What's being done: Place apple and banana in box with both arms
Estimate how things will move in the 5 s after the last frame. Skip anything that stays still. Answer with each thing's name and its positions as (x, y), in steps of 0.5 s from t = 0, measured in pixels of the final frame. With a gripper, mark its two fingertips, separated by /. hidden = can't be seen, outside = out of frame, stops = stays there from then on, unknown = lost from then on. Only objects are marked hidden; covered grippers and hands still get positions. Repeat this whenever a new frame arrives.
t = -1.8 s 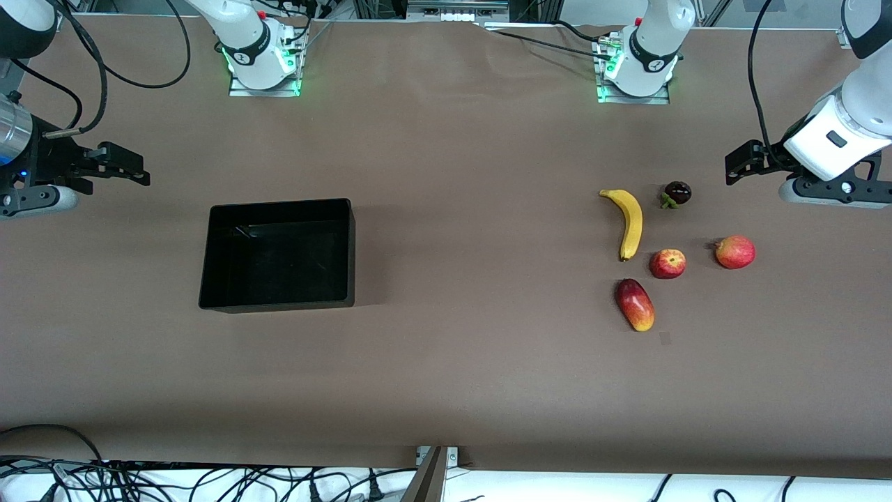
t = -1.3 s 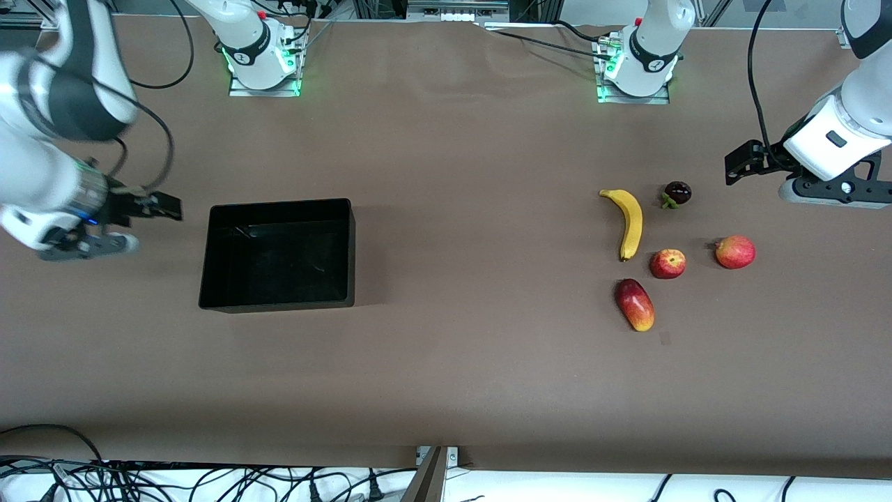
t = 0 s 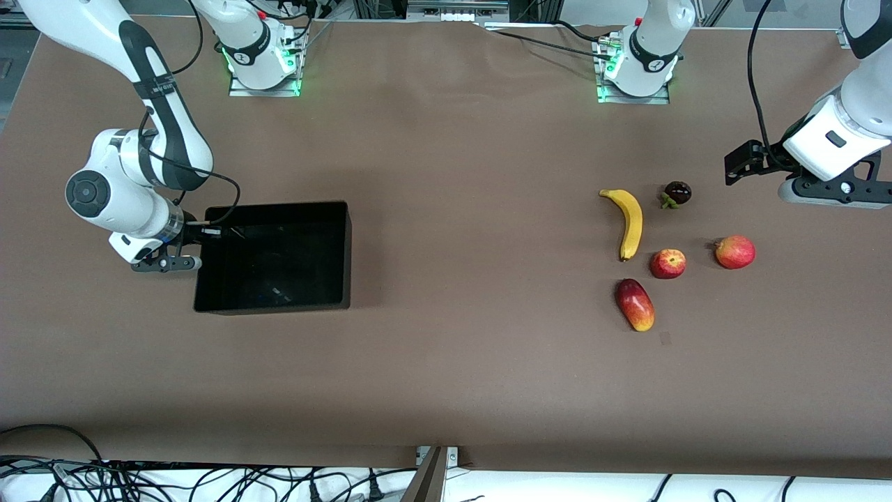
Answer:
black box: (272, 258) (336, 262) (441, 260) (526, 258) stops
small red apple: (669, 264) (669, 264) (669, 264) (669, 264) (669, 264) (669, 264) (669, 264) (669, 264) (671, 262) (643, 249) (573, 239)
robot's left gripper: (729, 181)/(784, 185) (729, 181)/(784, 185) (729, 181)/(784, 185) (729, 181)/(784, 185) (727, 182)/(782, 185) (696, 214)/(744, 218) (668, 261)/(709, 267) (647, 264)/(683, 270) (652, 260)/(678, 264) (643, 248)/(673, 251) (557, 247)/(585, 241)
robot's right gripper: (210, 243)/(213, 243) (254, 249)/(256, 249) (401, 227)/(403, 227) (455, 235)/(457, 235) (450, 238)/(454, 238) (418, 247)/(449, 249) (268, 228)/(318, 230) (206, 168)/(258, 169) (127, 162)/(179, 158) (99, 165)/(154, 162) (80, 168)/(139, 167)

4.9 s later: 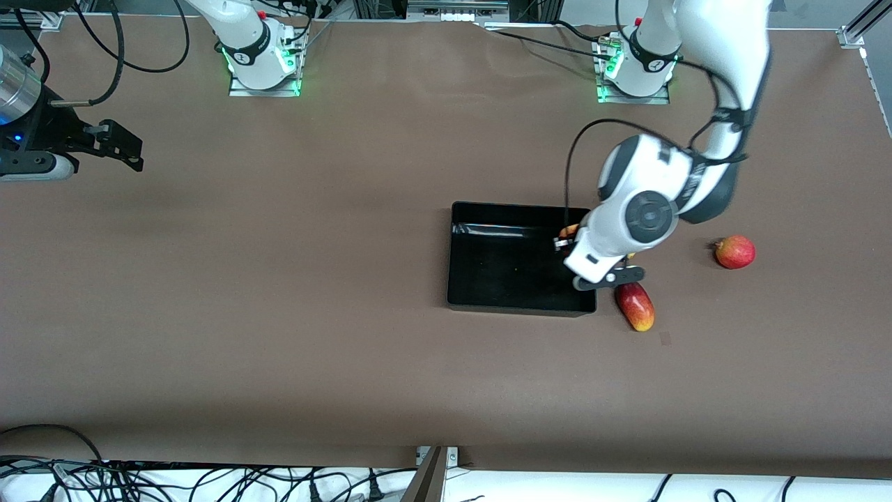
small red apple: (574, 238) (564, 240) (554, 241) (549, 241) (549, 241) (549, 241) (549, 241) (549, 241) hidden hidden hidden
yellow banana: (629, 222) (629, 222) (629, 222) (629, 222) (629, 222) (629, 222) (632, 219) (649, 218) (609, 227) (545, 240) (498, 251)
robot's left gripper: (562, 246)/(590, 241) (538, 249)/(563, 244) (532, 249)/(565, 241) (598, 236)/(640, 229) (634, 235)/(671, 242) (619, 223)/(651, 230) (628, 224)/(640, 226) (653, 216)/(667, 219) (581, 231)/(596, 233) (510, 254)/(524, 255) (499, 254)/(512, 254)

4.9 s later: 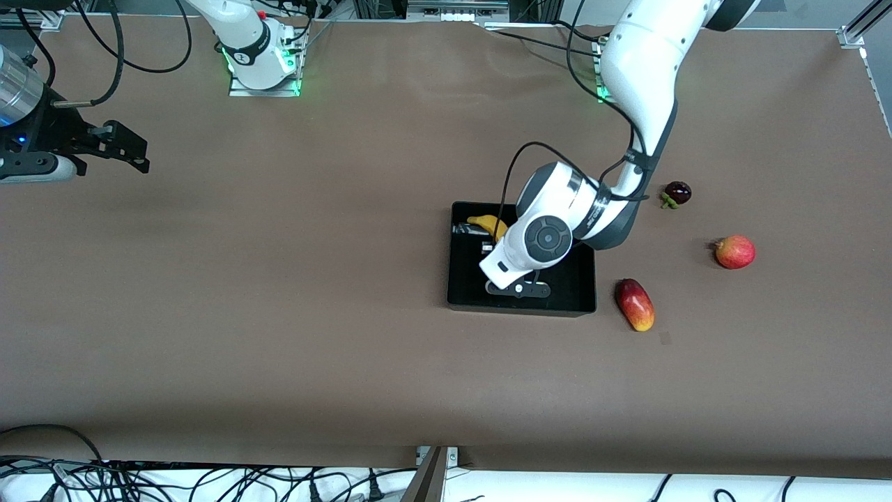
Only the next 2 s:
robot's left gripper: (498, 251)/(511, 252) (497, 256)/(519, 257) (571, 255)/(614, 251) (698, 217)/(751, 219) (739, 190)/(794, 193)

